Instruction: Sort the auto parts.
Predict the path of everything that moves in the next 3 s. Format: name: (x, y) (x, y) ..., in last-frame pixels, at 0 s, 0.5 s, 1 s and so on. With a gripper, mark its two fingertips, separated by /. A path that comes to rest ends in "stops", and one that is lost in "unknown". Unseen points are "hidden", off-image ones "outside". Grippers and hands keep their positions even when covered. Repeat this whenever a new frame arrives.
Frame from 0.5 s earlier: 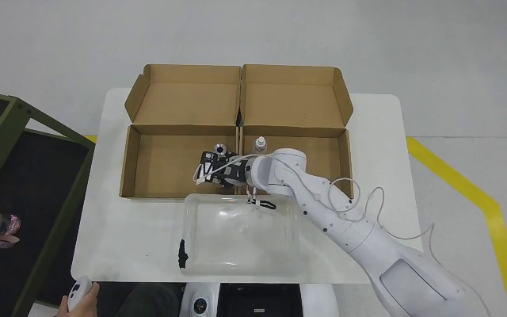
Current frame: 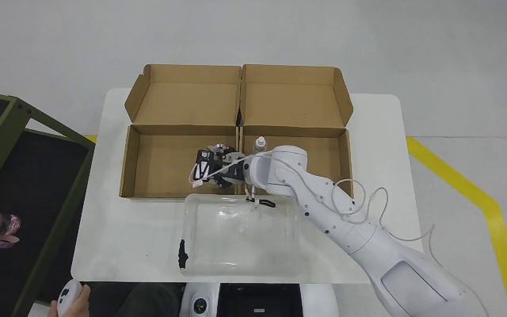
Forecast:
robot's right gripper: (206, 184)/(213, 147) (193, 186)/(201, 144) (210, 201)/(224, 150) (256, 206)/(282, 157) (302, 208)/(345, 164) (327, 214)/(378, 177) (331, 214)/(382, 178)

